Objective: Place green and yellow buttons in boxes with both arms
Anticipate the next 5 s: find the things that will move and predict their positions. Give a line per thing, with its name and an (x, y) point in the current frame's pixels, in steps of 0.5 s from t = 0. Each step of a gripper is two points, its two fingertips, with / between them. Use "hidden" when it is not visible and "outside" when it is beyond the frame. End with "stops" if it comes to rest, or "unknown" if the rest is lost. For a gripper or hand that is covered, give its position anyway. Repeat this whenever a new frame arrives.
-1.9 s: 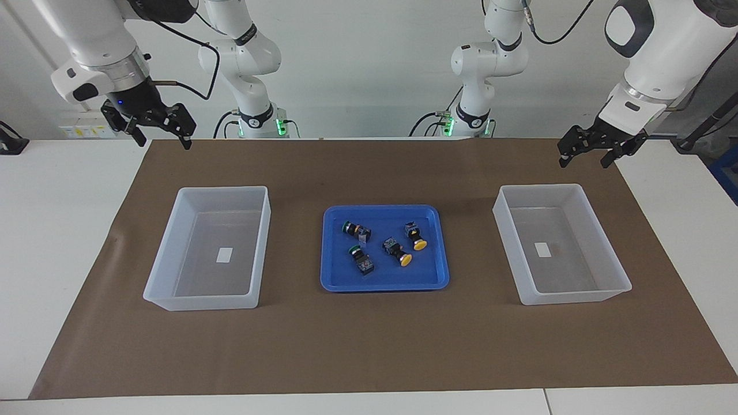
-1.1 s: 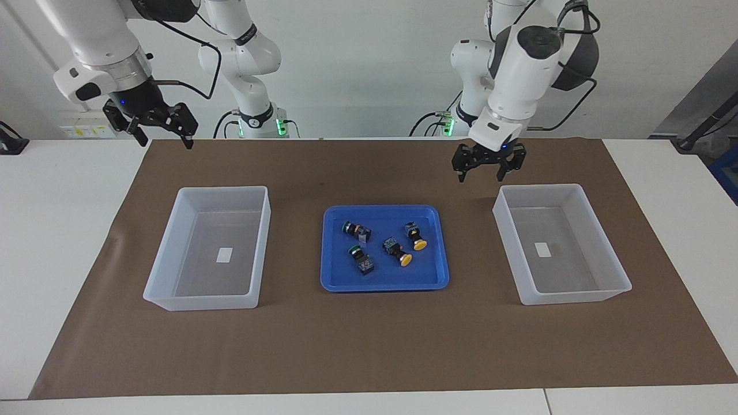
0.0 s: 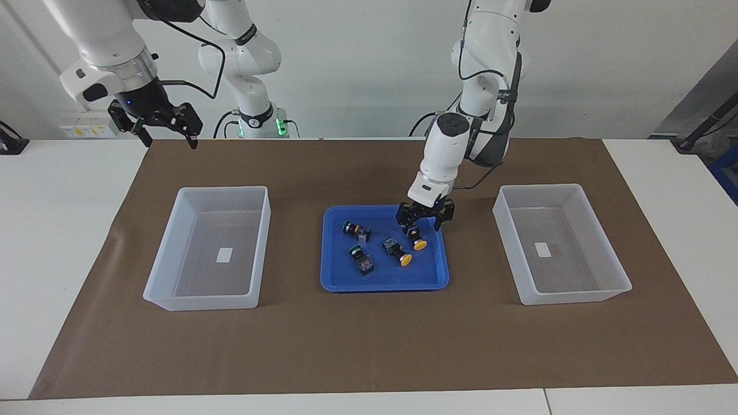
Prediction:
yellow push button: (416, 236) (416, 236) (421, 237) (476, 236) (532, 234) (552, 244) (544, 248) stops
green push button: (356, 232) (356, 232) (356, 232) (356, 232) (356, 232) (357, 231) (358, 230) (359, 229) (353, 227) (301, 214) (249, 235)
robot's left gripper: (407, 234)/(436, 231) (404, 241)/(428, 236) (411, 242)/(420, 239) (440, 236)/(450, 233) (527, 235)/(539, 234) (541, 247)/(552, 247) (533, 242)/(562, 243) (517, 230)/(548, 226) (436, 238)/(458, 225) (399, 247)/(414, 233) (391, 261)/(404, 247)
robot's right gripper: (150, 144)/(193, 146) (163, 155)/(205, 155) (214, 177)/(252, 170) (275, 213)/(310, 199) (318, 227)/(348, 212) (339, 230)/(365, 214) (346, 229)/(370, 213) (352, 232)/(362, 225) (330, 220)/(340, 215) (256, 213)/(269, 209) (208, 248)/(220, 242)

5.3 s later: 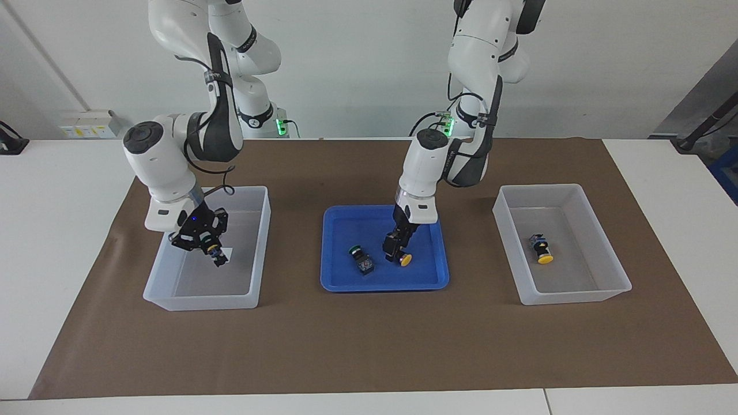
green push button: (361, 259) (361, 259) (361, 259) (361, 259) (361, 259) (361, 259) (356, 252) (321, 237) (264, 229) (237, 233) (230, 240)
black button contact block: (391, 247) (390, 246) (402, 244) (448, 236) (492, 227) (496, 228) (533, 233) (563, 242) (564, 248) stops
robot's left gripper: (387, 262)/(399, 250) (388, 259)/(396, 251) (426, 254)/(436, 245) (495, 240)/(508, 233) (495, 239)/(508, 233) (508, 240)/(522, 234) (566, 245)/(582, 242) (563, 258)/(578, 256) (556, 247)/(590, 244) (499, 239)/(531, 230) (436, 249)/(458, 233)
robot's right gripper: (207, 264)/(218, 257) (195, 269)/(223, 254) (203, 249)/(238, 230) (299, 243)/(331, 226) (341, 260)/(368, 242) (353, 261)/(370, 249) (353, 254)/(362, 248) (300, 230)/(311, 225) (228, 229)/(240, 223) (218, 237)/(228, 231) (211, 240)/(237, 226)

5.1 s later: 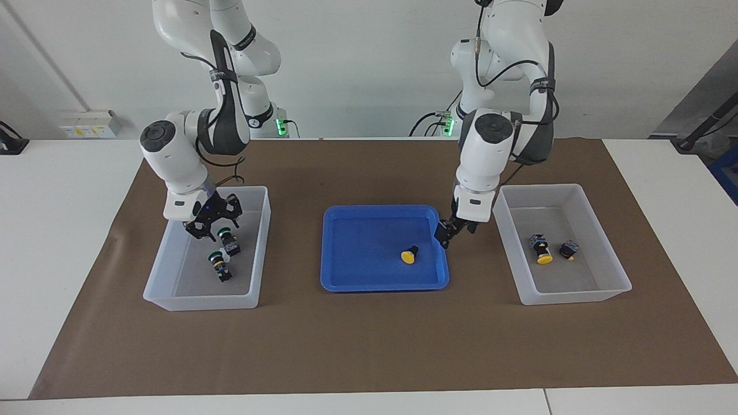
yellow push button: (409, 255) (409, 255) (409, 255) (409, 255) (407, 255) (434, 255) (506, 251) (554, 246) (563, 248) (560, 252) (558, 254)
robot's left gripper: (430, 250)/(451, 234) (411, 263)/(425, 246) (410, 268)/(422, 252) (408, 266)/(417, 255) (409, 266)/(417, 256) (437, 269)/(445, 257) (512, 260)/(524, 250) (570, 255)/(586, 249) (560, 260)/(577, 257) (566, 247)/(598, 243) (563, 208)/(600, 207)
robot's right gripper: (207, 241)/(236, 225) (188, 234)/(225, 222) (195, 209)/(235, 206) (176, 162)/(219, 162) (159, 146)/(203, 147) (161, 146)/(205, 147) (161, 146)/(205, 147) (161, 146)/(205, 147) (161, 146)/(205, 147) (158, 147)/(202, 148) (149, 149)/(193, 151)

